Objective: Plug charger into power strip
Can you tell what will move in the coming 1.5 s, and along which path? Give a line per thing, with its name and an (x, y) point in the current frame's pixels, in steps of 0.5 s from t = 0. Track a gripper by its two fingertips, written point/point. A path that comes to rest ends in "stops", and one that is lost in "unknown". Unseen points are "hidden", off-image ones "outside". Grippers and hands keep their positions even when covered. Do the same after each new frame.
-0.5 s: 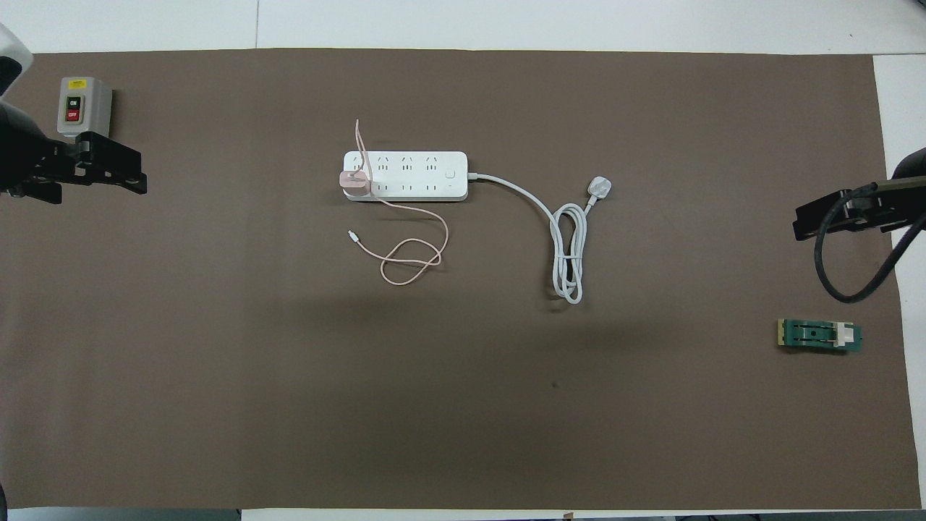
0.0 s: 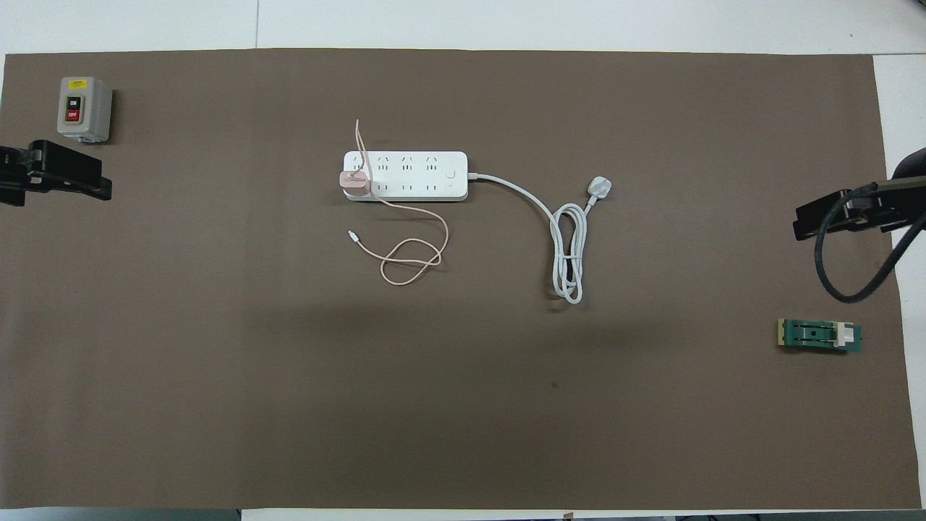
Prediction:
robot's left gripper: (98, 196)/(15, 200) (107, 214)/(25, 216) stops

